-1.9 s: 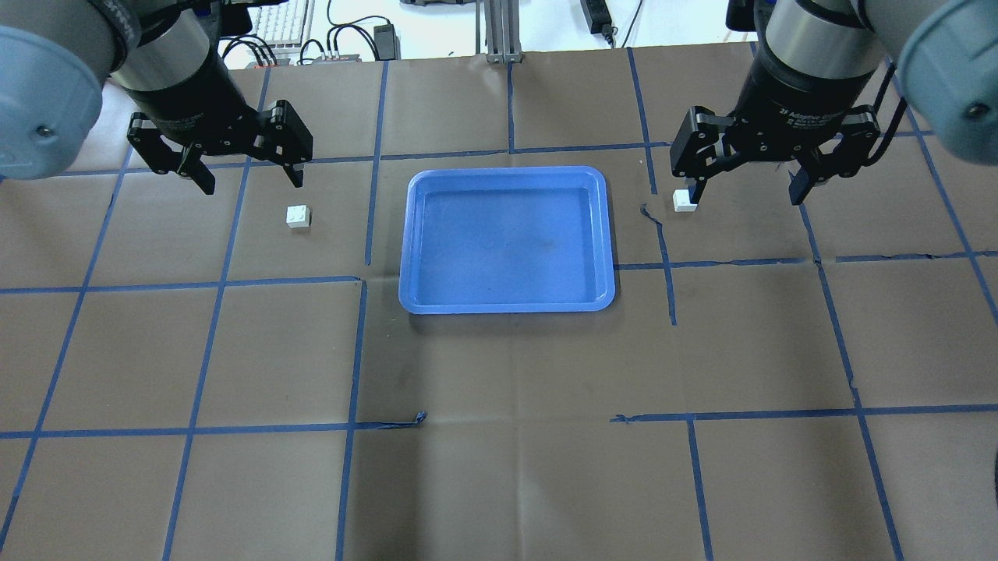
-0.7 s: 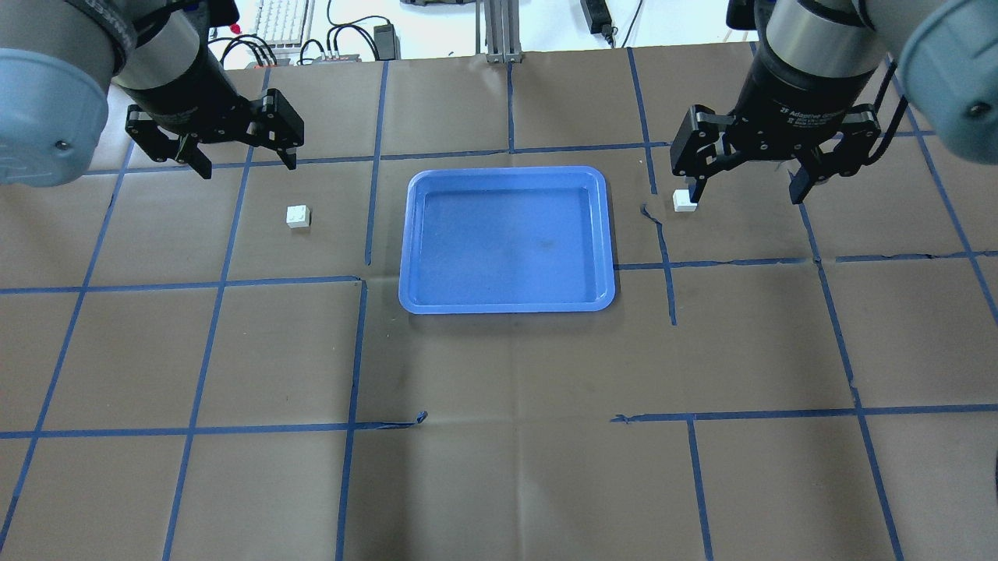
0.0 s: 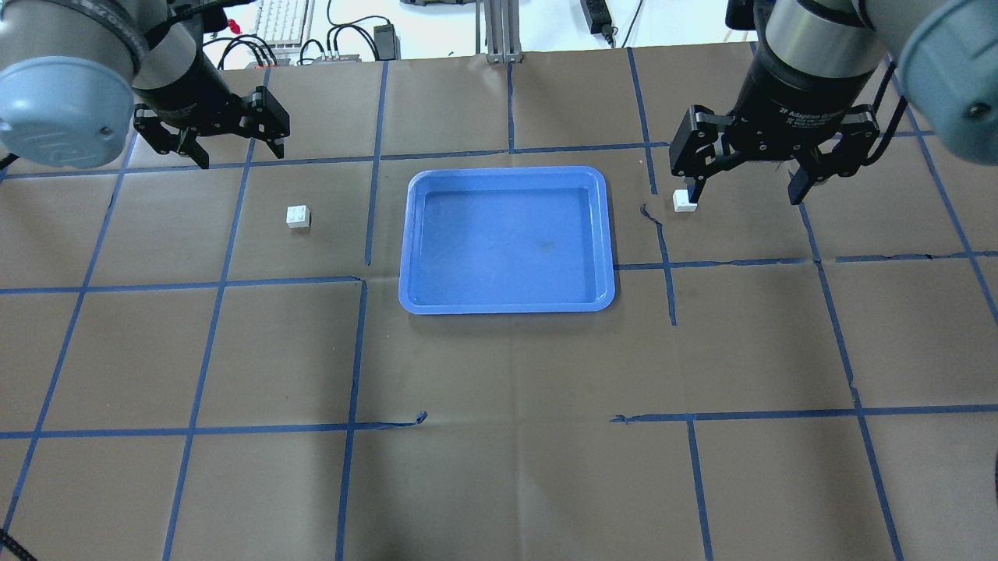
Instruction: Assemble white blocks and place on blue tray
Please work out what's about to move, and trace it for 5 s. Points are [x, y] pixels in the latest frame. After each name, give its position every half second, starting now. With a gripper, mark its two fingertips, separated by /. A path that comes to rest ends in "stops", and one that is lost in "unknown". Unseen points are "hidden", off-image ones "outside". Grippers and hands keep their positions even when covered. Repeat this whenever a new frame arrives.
white block: [298, 217] [298, 217] [298, 217] [297, 214] [294, 204] [299, 192] hidden hidden hidden hidden hidden
robot's left gripper: [230, 158]/[292, 151] [263, 179]/[316, 175] [274, 208]/[323, 204] [281, 213]/[324, 211] [293, 208]/[312, 207] [295, 186]/[314, 190] [327, 171]/[337, 186] [408, 186]/[408, 204] [467, 218]/[464, 236] [487, 233]/[485, 251] [493, 239]/[492, 257]
robot's right gripper: [696, 195]/[787, 197] [698, 196]/[790, 198] [696, 199]/[788, 199] [704, 214]/[779, 183] [741, 211]/[772, 155] [756, 163]/[744, 104] [748, 151]/[734, 100] [739, 175]/[725, 129] [723, 206]/[713, 159] [713, 211]/[704, 164] [707, 223]/[698, 177]

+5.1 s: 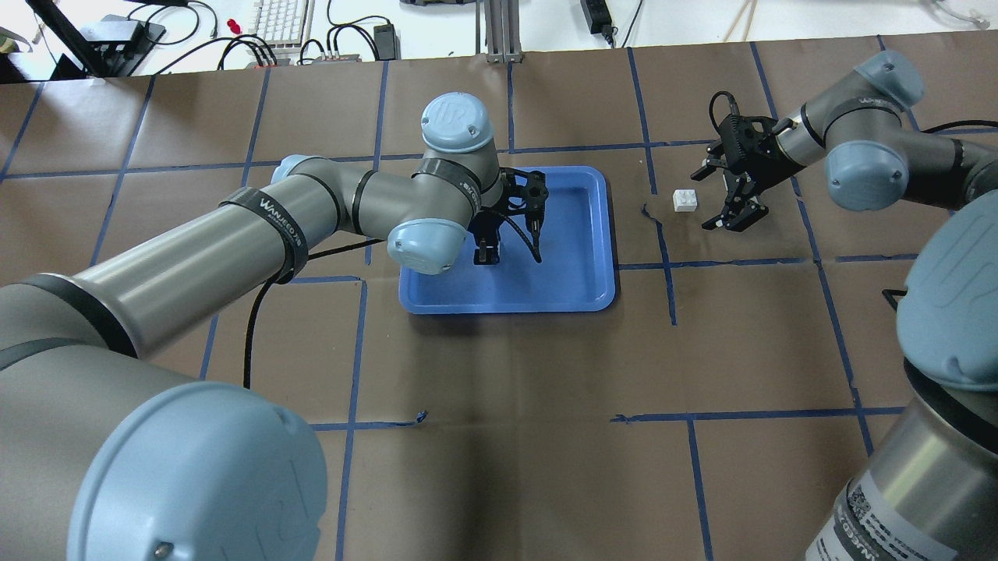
white block: [685, 201] [685, 201] [685, 202] [684, 204] [680, 195] [676, 172] [629, 171] [539, 206] [520, 236] [515, 243] [515, 245]
robot's left gripper: [494, 240]/[493, 257] [495, 224]/[495, 264] [463, 207]/[466, 257] [384, 195]/[401, 245] [320, 178]/[365, 218] [249, 174]/[312, 200] [226, 178]/[300, 187] [209, 187]/[290, 182] stops
robot's right gripper: [706, 225]/[697, 179] [704, 228]/[694, 183] [698, 227]/[690, 191] [692, 216]/[688, 197] [693, 197]/[690, 179] [679, 179]/[676, 161] [614, 183]/[613, 165] [544, 218]/[544, 200] [527, 248]/[527, 230] [523, 255]/[523, 237] [521, 255]/[522, 237]

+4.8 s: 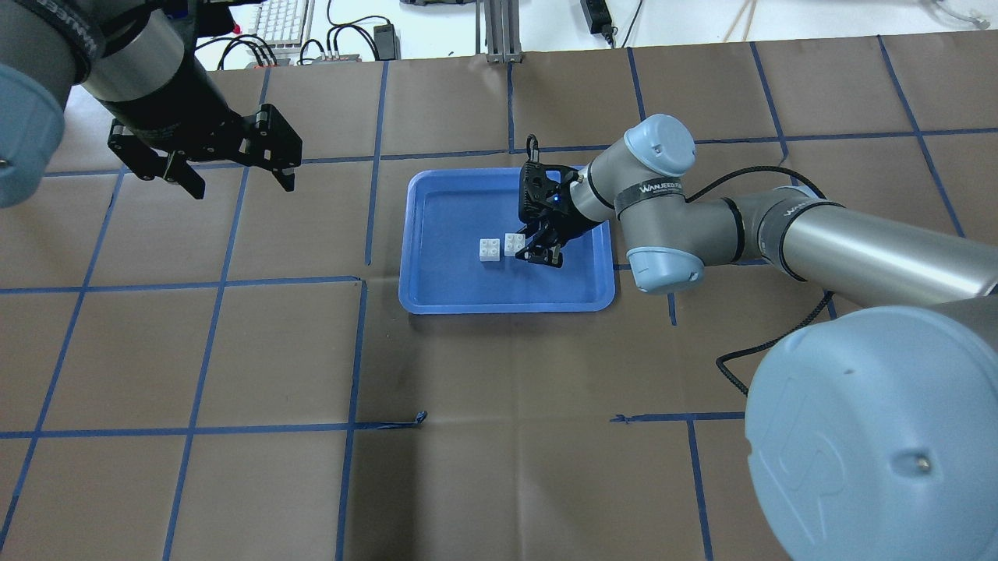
robot's right gripper: [522, 255]/[522, 237] [520, 256]/[522, 238] [517, 258]/[518, 240] [516, 259]/[518, 241] [516, 262]/[518, 240] [516, 263]/[518, 238] [518, 262]/[524, 223] [545, 249]/[561, 204] [610, 219]/[650, 184] [666, 209]/[735, 194] [691, 215]/[775, 208]

